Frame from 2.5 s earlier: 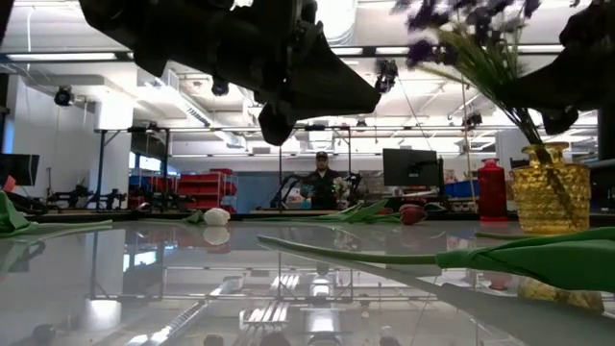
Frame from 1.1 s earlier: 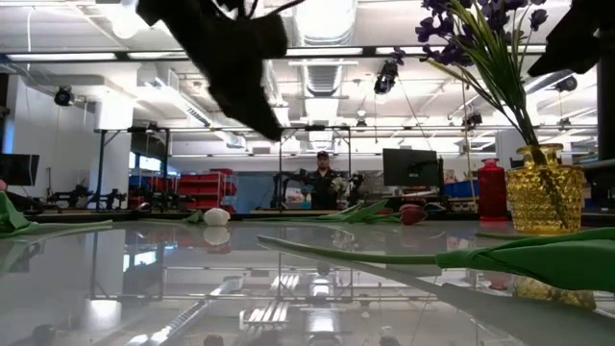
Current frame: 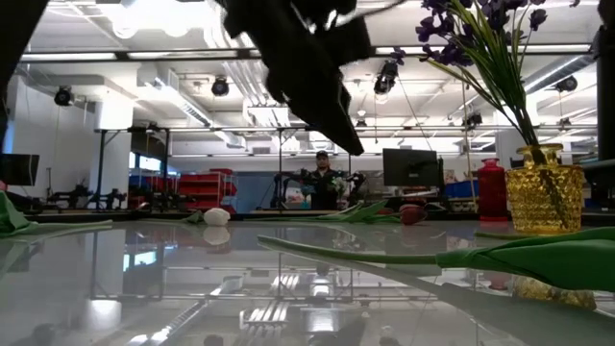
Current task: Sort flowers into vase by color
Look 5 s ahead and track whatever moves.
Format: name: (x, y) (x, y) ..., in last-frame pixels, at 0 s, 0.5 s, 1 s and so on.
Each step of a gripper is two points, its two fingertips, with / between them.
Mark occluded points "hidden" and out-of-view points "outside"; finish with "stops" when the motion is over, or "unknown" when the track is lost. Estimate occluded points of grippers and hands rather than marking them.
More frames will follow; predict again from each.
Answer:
red tulip: (356, 214) hidden hidden hidden (354, 213) (354, 213) (354, 213) (353, 214) (352, 214) (339, 215) (317, 216)
robot's left gripper: (360, 153)/(356, 152) (350, 180)/(353, 181) (351, 218)/(350, 220) (351, 216)/(351, 216) (348, 202)/(348, 202) (318, 190)/(318, 190) (301, 216)/(303, 216) (305, 218)/(305, 217) (314, 208)/(314, 209) (309, 222)/(309, 222) (313, 200)/(313, 200)

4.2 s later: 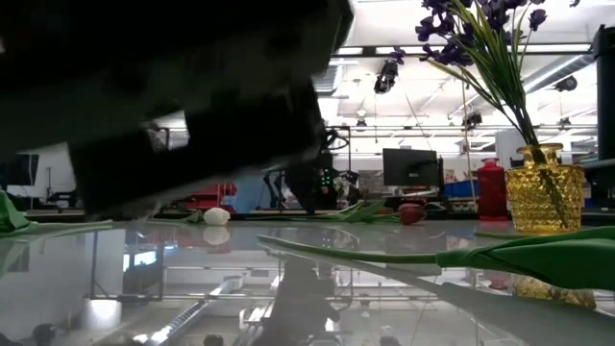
red tulip: (352, 214) (330, 216) (316, 216) (312, 196) (310, 149) (308, 102) (304, 45) (422, 51) (432, 51) (430, 43) (429, 38)
robot's left gripper: (313, 215)/(313, 216) (300, 221)/(299, 220) (316, 205)/(317, 204) (305, 224)/(306, 224) (304, 198)/(304, 198) (293, 101)/(293, 101) (326, 30)/(326, 30) outside outside outside outside

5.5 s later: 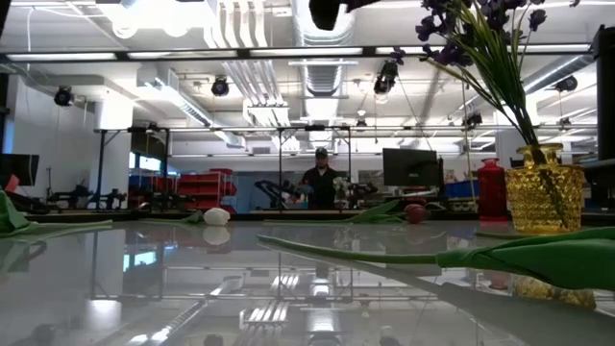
red tulip: (471, 5) (533, 14) (547, 34) (557, 58) (549, 62) (541, 67) (551, 67) stops
red tulip: (371, 215) (371, 215) (371, 215) (371, 215) (371, 215) (371, 215) (371, 215) (365, 215) (357, 216) (351, 218) (345, 220)
robot's left gripper: outside (376, 49)/(387, 31) (377, 56)/(388, 39) (366, 103)/(373, 97) (342, 165)/(345, 162) (303, 198)/(302, 198) (275, 214)/(274, 216) (266, 231)/(266, 231) (243, 215)/(243, 215) (209, 225)/(208, 224) (344, 190)/(354, 186)
robot's right gripper: outside outside outside (540, 49)/(540, 49) (562, 59)/(562, 69) outside/(556, 15) outside/(551, 17) outside/(544, 13) outside/(544, 12) outside/(544, 16) outside/(547, 20)

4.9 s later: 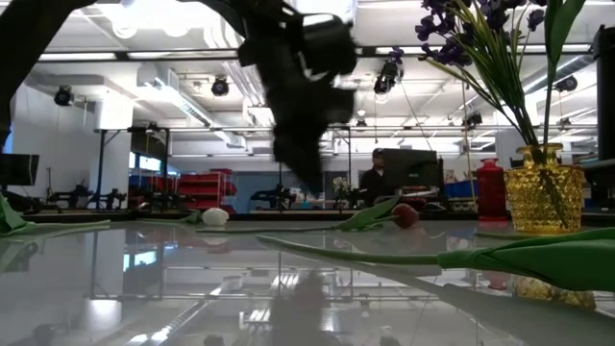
red tulip: (346, 220) (340, 219) (327, 191) (303, 120) (336, 80) (398, 63) (421, 56) hidden hidden hidden (550, 32)
robot's left gripper: (316, 196)/(320, 190) (346, 230)/(358, 235) (335, 216)/(336, 216) (295, 134)/(295, 134) (364, 20)/(364, 20) outside outside outside outside (363, 31)/(369, 12) (363, 35)/(370, 15)
robot's right gripper: outside/(547, 18) (558, 9)/(552, 37) (611, 12)/(589, 44) outside outside outside/(571, 11) outside outside outside outside outside

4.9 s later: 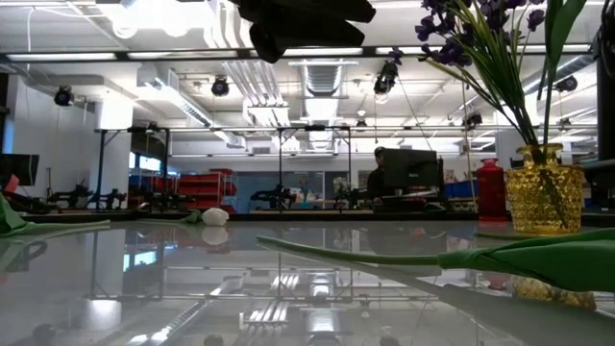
red tulip: (548, 29) (558, 43) (555, 51) (553, 60) (559, 67) (566, 72) (573, 77) stops
blue tulip: (519, 259) (519, 259) (519, 259) (519, 259) (519, 259) (519, 259) (519, 259) (518, 257) (494, 162) (356, 31) hidden
robot's left gripper: (362, 37)/(369, 17) (365, 37)/(373, 18) (366, 39)/(373, 21) (375, 16)/outside (378, 1)/outside (378, 90)/(371, 51) (447, 258)/(417, 244) (459, 288)/(448, 298) (416, 245)/(415, 245) outside outside
robot's right gripper: outside outside (545, 22)/(545, 22) (549, 53)/(549, 54) (575, 25)/(566, 39) outside outside outside outside outside outside

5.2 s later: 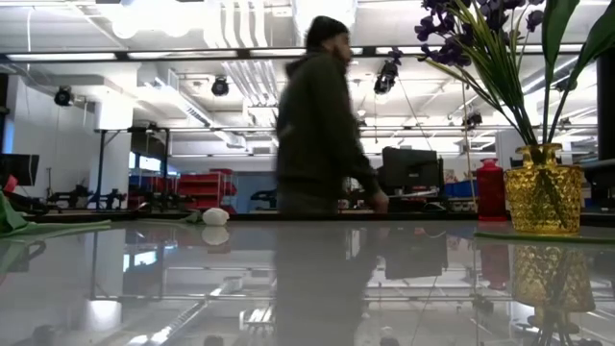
blue tulip: hidden hidden (360, 0) (376, 2) (406, 12) (436, 34) (443, 40) (445, 42) (446, 44) (446, 46) (450, 60)
robot's left gripper: outside outside outside outside (302, 5)/outside (325, 17)/(333, 6) (323, 17)/(331, 5) (320, 11)/outside (319, 11)/outside (319, 7)/outside (320, 3)/outside
robot's right gripper: outside outside outside outside outside (437, 54)/(437, 54) (449, 64)/(450, 64) (450, 66)/(450, 66) (451, 56)/(451, 56) (451, 67)/(452, 67) (454, 84)/(455, 84)

